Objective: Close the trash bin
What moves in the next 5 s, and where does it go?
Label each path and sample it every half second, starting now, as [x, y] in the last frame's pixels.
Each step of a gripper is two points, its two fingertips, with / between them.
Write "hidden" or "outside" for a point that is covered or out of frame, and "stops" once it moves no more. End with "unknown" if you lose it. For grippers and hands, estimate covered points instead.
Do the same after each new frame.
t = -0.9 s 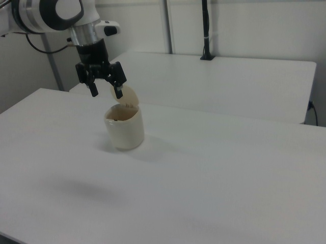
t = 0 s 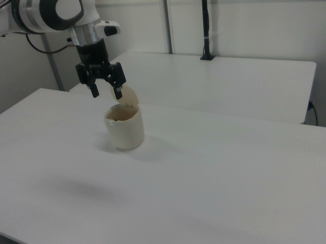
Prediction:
cream trash bin lid: [125, 95] [125, 95] [125, 95] [125, 95] [125, 95] [125, 95] [125, 95] [123, 99] [122, 102] [122, 105] [122, 109]
gripper: [120, 98]/[99, 96] [112, 101]/[108, 100] [116, 98]/[114, 97] [118, 80]/[117, 80] [120, 73]/[119, 73] [119, 79]/[119, 79] [121, 77]/[121, 77] [124, 81]/[124, 81] [123, 94]/[123, 94] [121, 108]/[121, 108] [122, 116]/[122, 116]

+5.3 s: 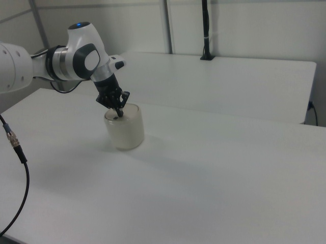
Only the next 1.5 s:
gripper: [122, 115]/[122, 115] [119, 109]/[118, 109] [116, 97]/[111, 98] [121, 94]/[99, 94]

